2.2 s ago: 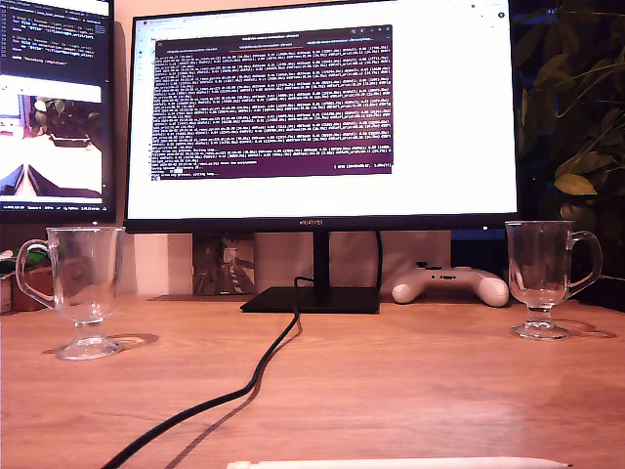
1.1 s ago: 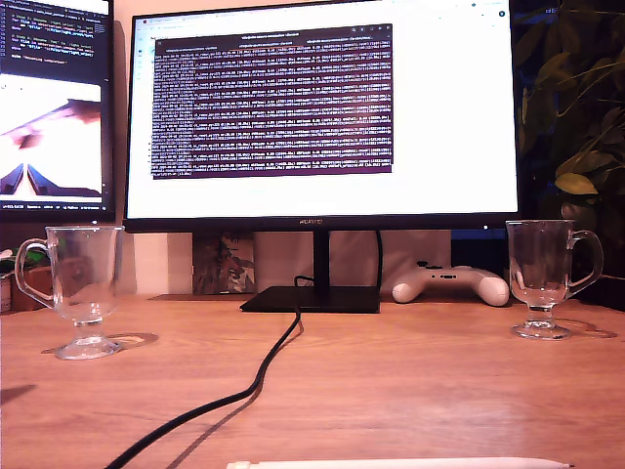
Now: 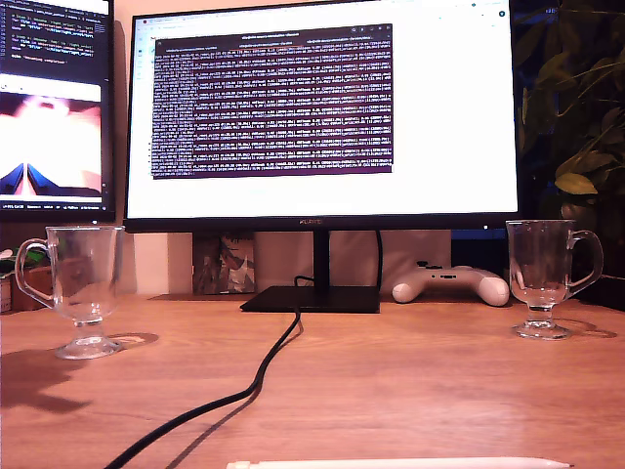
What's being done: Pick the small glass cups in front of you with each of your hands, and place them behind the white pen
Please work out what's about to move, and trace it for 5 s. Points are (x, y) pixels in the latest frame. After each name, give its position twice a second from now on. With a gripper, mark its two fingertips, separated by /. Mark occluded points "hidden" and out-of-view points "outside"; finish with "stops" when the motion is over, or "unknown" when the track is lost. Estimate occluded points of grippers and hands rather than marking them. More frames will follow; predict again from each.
clear glass mug: (80, 289) (80, 289) (80, 289) (80, 289) (80, 289) (80, 289) (80, 289) (80, 289) (83, 287) (86, 283) (85, 272)
clear glass mug: (546, 277) (546, 277) (546, 277) (546, 277) (542, 276) (532, 274) (523, 272) (520, 272) (520, 272) (518, 273) (509, 260)
left gripper: outside outside outside outside outside outside outside (16, 259)/(29, 256) (35, 269)/(46, 265) (41, 277)/(51, 273) (45, 256)/(55, 252)
right gripper: outside (613, 199)/(588, 193) (609, 248)/(581, 242) (599, 260)/(574, 254) (581, 276)/(567, 271) (566, 268)/(556, 264) (555, 262)/(547, 259) (552, 261)/(544, 258) (552, 261)/(544, 258) (549, 264)/(542, 261) (541, 250)/(533, 247)

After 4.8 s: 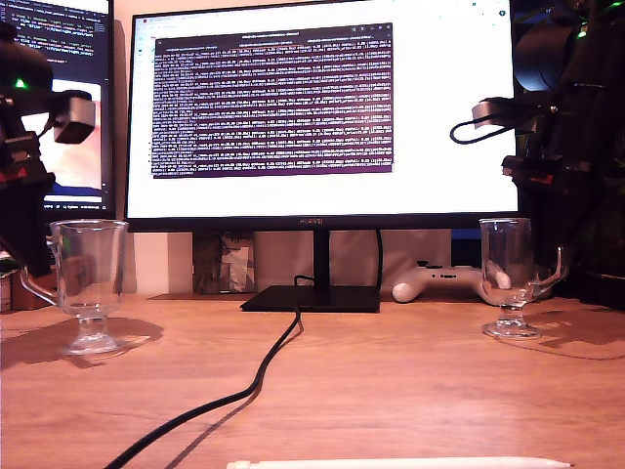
clear glass mug: (84, 283) (85, 255) (117, 223) (168, 190) (211, 156) (230, 145) (237, 138) (234, 112) (241, 103) (234, 107) (226, 149)
clear glass mug: (515, 276) (501, 238) (484, 240) (466, 268) (452, 281) (455, 290) (463, 322) (459, 325) stops
left gripper: (38, 277)/(49, 273) (56, 225)/(65, 221) (91, 183)/(99, 179) (137, 149)/(144, 144) (174, 117)/(184, 109) (194, 107)/(206, 97) (199, 100)/(212, 89) (194, 74)/(206, 64) (197, 61)/(208, 50) (188, 63)/(198, 53) (179, 110)/(187, 100)
right gripper: (546, 268)/(538, 265) (533, 224)/(525, 221) (520, 224)/(511, 221) (506, 254)/(497, 249) (495, 269)/(486, 264) (503, 270)/(494, 265) (520, 298)/(506, 292) (531, 274)/(512, 267) (552, 149)/(530, 134) (561, 100)/(537, 81) outside

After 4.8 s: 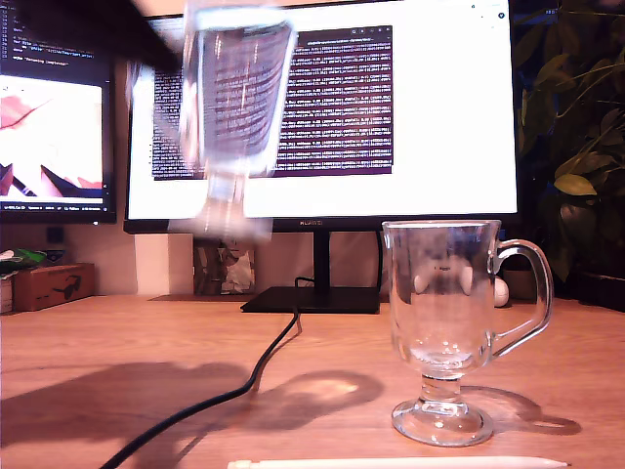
clear glass mug: (220, 117) (235, 195) (252, 217) (297, 250) (305, 281) (313, 312) (318, 326) (320, 328) stops
left gripper: (173, 73)/(181, 64) (188, 164)/(197, 153) (202, 187)/(211, 175) (247, 217)/(255, 205) (257, 256)/(263, 243) (267, 294)/(272, 280) (246, 282)/(252, 267) (206, 235)/(213, 221) (167, 195)/(175, 182) outside outside

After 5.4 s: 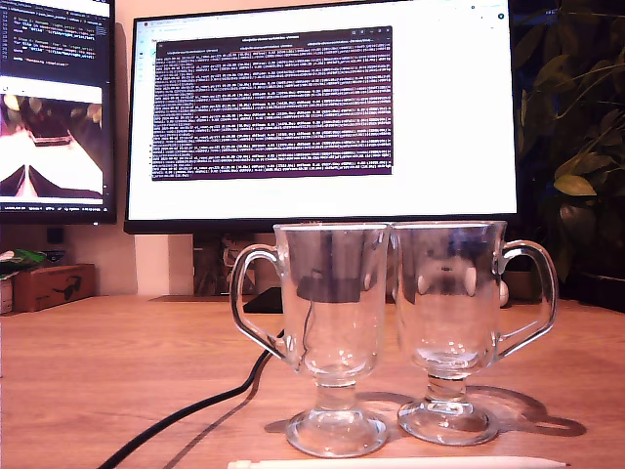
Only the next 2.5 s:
clear glass mug: (463, 324) (459, 330) (456, 334) stops

